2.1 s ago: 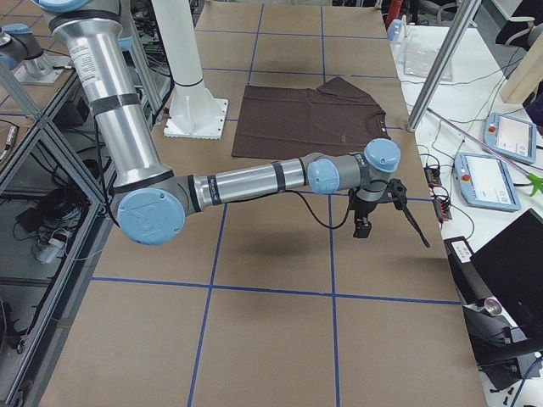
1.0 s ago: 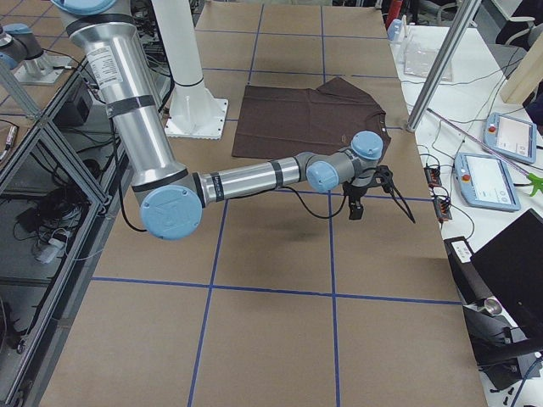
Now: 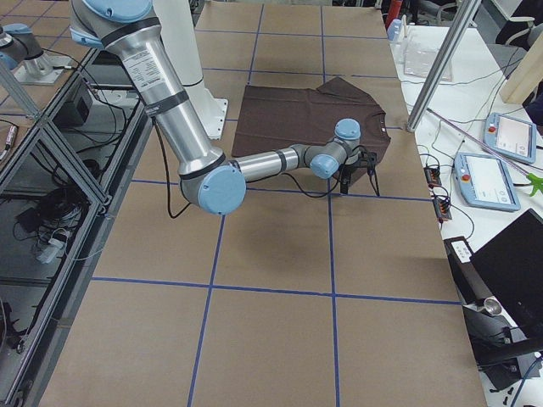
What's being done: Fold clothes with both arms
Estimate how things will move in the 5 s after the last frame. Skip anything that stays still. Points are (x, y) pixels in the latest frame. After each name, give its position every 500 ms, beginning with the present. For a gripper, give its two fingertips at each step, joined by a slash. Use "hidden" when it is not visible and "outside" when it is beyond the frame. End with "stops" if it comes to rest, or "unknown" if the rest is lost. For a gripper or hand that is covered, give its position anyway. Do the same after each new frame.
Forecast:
robot's left gripper: outside outside outside outside outside outside outside (326, 18)/(322, 23) (330, 48)/(331, 53) (334, 68)/(337, 75) (336, 76)/(339, 82)
robot's right gripper: (349, 176)/(346, 193) (352, 177)/(350, 192) (350, 181)/(348, 191) (348, 184)/(347, 188) (346, 176)/(346, 177) (349, 146)/(349, 146) (348, 129)/(348, 130) (349, 109)/(348, 123) (354, 117)/(351, 136) (356, 132)/(353, 152) (355, 133)/(352, 153)

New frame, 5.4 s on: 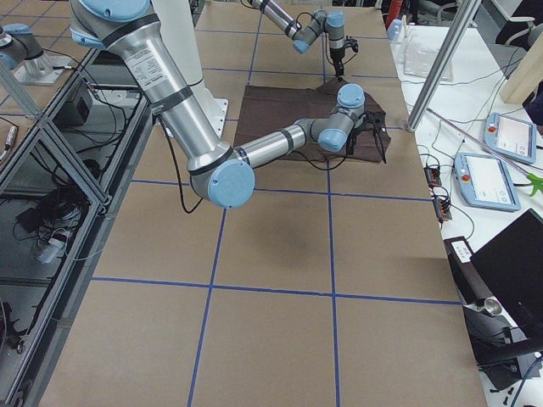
robot's left gripper: (337, 78)/(338, 82) (341, 81)/(341, 81) (347, 85)/(347, 85) (342, 97)/(343, 98) (322, 90)/(325, 94) (309, 80)/(312, 83) (308, 80)/(311, 83) (308, 81)/(311, 83) (308, 81)/(311, 84) (308, 81)/(311, 84) (279, 85)/(283, 88)
robot's right gripper: (354, 132)/(351, 152) (354, 134)/(351, 154) (354, 134)/(352, 154) (353, 133)/(350, 152) (321, 132)/(315, 150) (272, 138)/(263, 153) (245, 138)/(234, 150) (238, 146)/(229, 156) (237, 150)/(230, 157) (236, 154)/(236, 154) (238, 146)/(238, 146)

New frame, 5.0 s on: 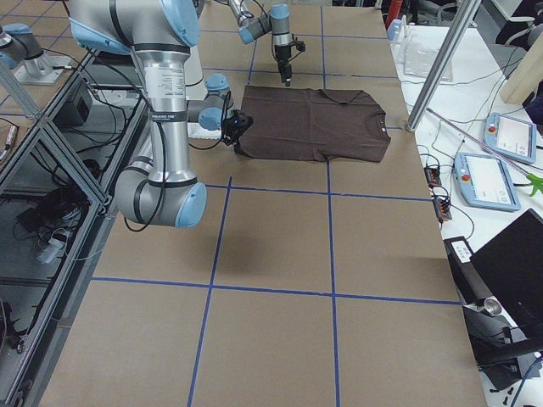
dark brown t-shirt: (310, 125) (310, 125) (310, 125) (310, 125) (308, 124) (299, 122) (289, 121) (299, 121) (311, 121) (321, 121) (322, 121)
robot's left gripper: (282, 84)/(286, 88) (258, 85)/(262, 90) (246, 85)/(251, 90) (243, 86)/(247, 91) (245, 88)/(246, 90) (241, 84)/(242, 84) (222, 71)/(222, 71) (250, 64)/(250, 64) (296, 68)/(296, 68) (329, 76)/(329, 76) (336, 78)/(339, 81)
robot's right gripper: (238, 146)/(238, 147) (239, 145)/(238, 145) (239, 145)/(239, 145) (239, 145)/(239, 145) (239, 145)/(239, 145) (237, 142)/(237, 142) (221, 134)/(220, 134) (258, 124)/(258, 124) (306, 130)/(306, 130) (343, 140)/(343, 141) (357, 140)/(354, 144)

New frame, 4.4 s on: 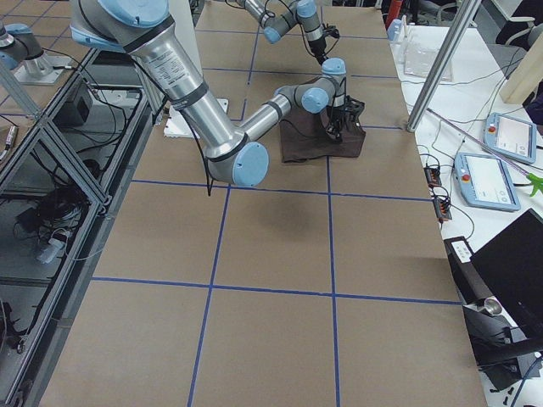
robot's left gripper: (325, 74)/(326, 74) (336, 79)/(338, 81) (334, 71)/(339, 75) (331, 69)/(335, 73) (328, 70)/(332, 74) (327, 71)/(332, 74) (327, 70)/(332, 73) stops
robot's right gripper: (338, 139)/(338, 139) (355, 142)/(354, 144) (348, 133)/(341, 145) (314, 132)/(303, 148) (307, 137)/(295, 152) (301, 146)/(290, 160) (297, 150)/(287, 162) (293, 155)/(288, 161) (291, 155)/(291, 155) (290, 152)/(290, 152) (296, 153)/(291, 158)

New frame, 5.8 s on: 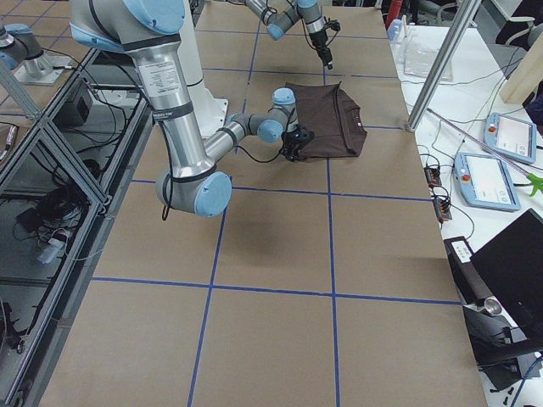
dark brown t-shirt: (323, 121) (323, 120) (292, 131) (257, 143) (256, 143) (256, 144) (256, 144) (269, 138) (287, 128) (300, 124) (310, 123)
robot's left gripper: (325, 67)/(330, 70) (326, 66)/(330, 70) (324, 66)/(329, 69) (308, 73)/(312, 75) (269, 90)/(274, 94) (260, 95)/(264, 99) (265, 99)/(267, 101) (267, 97)/(267, 97) (306, 87)/(306, 87) (355, 89)/(355, 89) (358, 86)/(362, 87)
robot's right gripper: (297, 157)/(293, 161) (296, 154)/(296, 154) (253, 141)/(253, 141) (205, 139)/(204, 140) (221, 130)/(209, 141) (235, 128)/(221, 141) (236, 128)/(222, 141) (237, 126)/(223, 139) (247, 125)/(233, 138) (277, 117)/(265, 131) (288, 119)/(277, 132)

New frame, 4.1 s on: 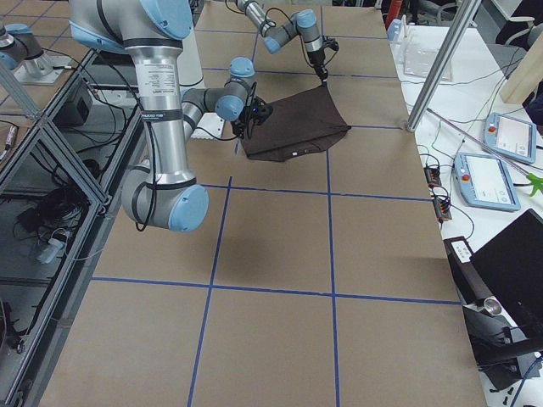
dark brown t-shirt: (293, 125) (303, 124) (313, 122) (317, 121) stops
robot's left gripper: (323, 87)/(323, 87) (360, 89)/(360, 89) (352, 83)/(357, 85) (345, 76)/(350, 77) (345, 75)/(350, 77) (345, 75)/(350, 76) (346, 73)/(351, 74) (345, 65)/(350, 66) stops
robot's right gripper: (255, 124)/(242, 138) (282, 118)/(270, 132) (287, 120)/(278, 134) (274, 126)/(271, 138) (269, 131)/(268, 142) (267, 141)/(266, 153) (265, 136)/(263, 148) (270, 129)/(260, 140) (274, 129)/(264, 139) (274, 131)/(266, 139) (270, 135)/(269, 136)

